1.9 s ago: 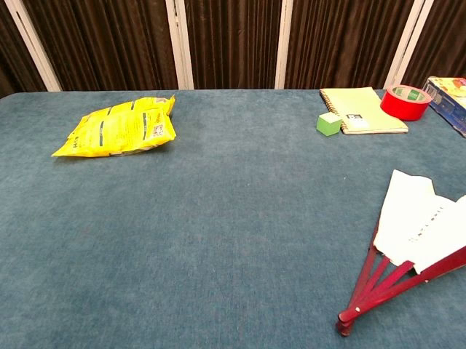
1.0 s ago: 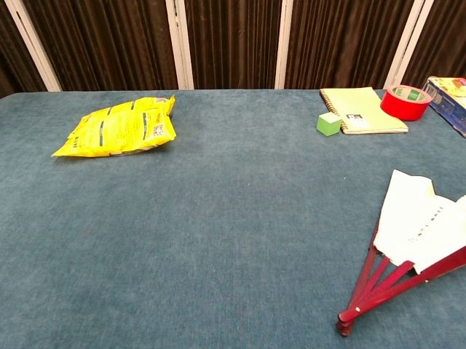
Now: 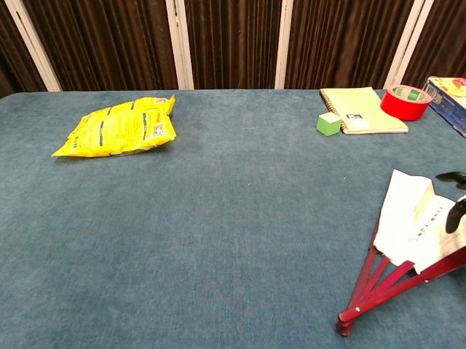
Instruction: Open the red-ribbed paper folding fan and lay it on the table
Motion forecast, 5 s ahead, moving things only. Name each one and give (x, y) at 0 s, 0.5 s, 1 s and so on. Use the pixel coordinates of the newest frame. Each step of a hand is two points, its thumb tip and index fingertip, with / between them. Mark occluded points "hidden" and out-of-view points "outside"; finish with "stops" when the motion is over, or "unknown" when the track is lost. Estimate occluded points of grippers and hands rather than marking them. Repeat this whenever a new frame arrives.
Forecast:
red-ribbed paper folding fan: (412, 240) (412, 240) (412, 240) (411, 239) (410, 232) (410, 226) (417, 193) (401, 151) (371, 111) (304, 89) (205, 100)
right robot hand: (465, 278)/(449, 231) (459, 285)/(438, 242) (443, 276)/(438, 255) (435, 274)/(438, 257) (441, 251)/(435, 233) (445, 237)/(441, 222) (437, 194)/(443, 183) (416, 140)/(426, 127) (374, 95)/(381, 79) (297, 69)/(304, 50) (196, 78)/(204, 55)

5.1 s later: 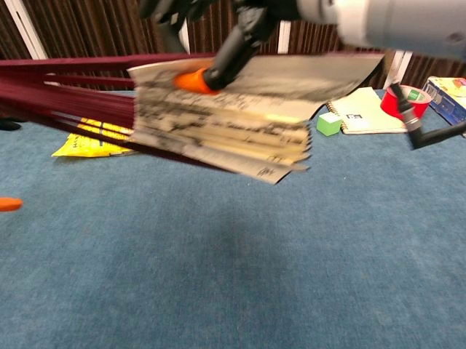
red-ribbed paper folding fan: (184, 103) (142, 119) (127, 119) (131, 114) (208, 64) (240, 53) (192, 90) (144, 135) (141, 132) (146, 99) (182, 74)
left robot hand: (21, 203)/(22, 106) (82, 214)/(71, 132) (122, 211)/(106, 153) (130, 188)/(120, 163) (90, 148)/(88, 140) (100, 175)/(105, 127) (137, 210)/(148, 133) (150, 213)/(144, 164) (150, 195)/(137, 171) (117, 157)/(99, 141) (84, 128)/(61, 111)
right robot hand: (175, 81)/(183, 58) (111, 96)/(122, 71) (79, 91)/(92, 63) (84, 86)/(98, 57) (170, 25)/(179, 0) (207, 14)/(215, 5) (155, 56)/(164, 28) (105, 110)/(122, 84) (112, 105)/(128, 79) (167, 65)/(180, 38) (258, 25)/(268, 1)

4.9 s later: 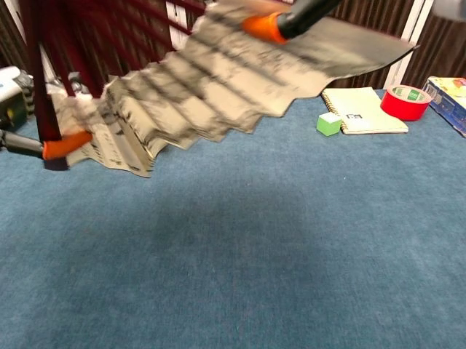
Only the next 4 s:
red-ribbed paper folding fan: (175, 74) (209, 73) (233, 95) (251, 128) (313, 142) (323, 177) (315, 193) stops
left robot hand: (90, 135)/(68, 119) (63, 97)/(34, 80) (66, 105)/(49, 77) (77, 130)/(99, 55) (76, 139)/(100, 68) (66, 162)/(93, 92) outside outside outside
right robot hand: (243, 25)/(253, 1) (319, 26)/(328, 3) (342, 70)/(348, 44) (369, 116)/(338, 59) (432, 103)/(382, 50) (460, 66)/(442, 16) (437, 71)/(441, 3) outside outside

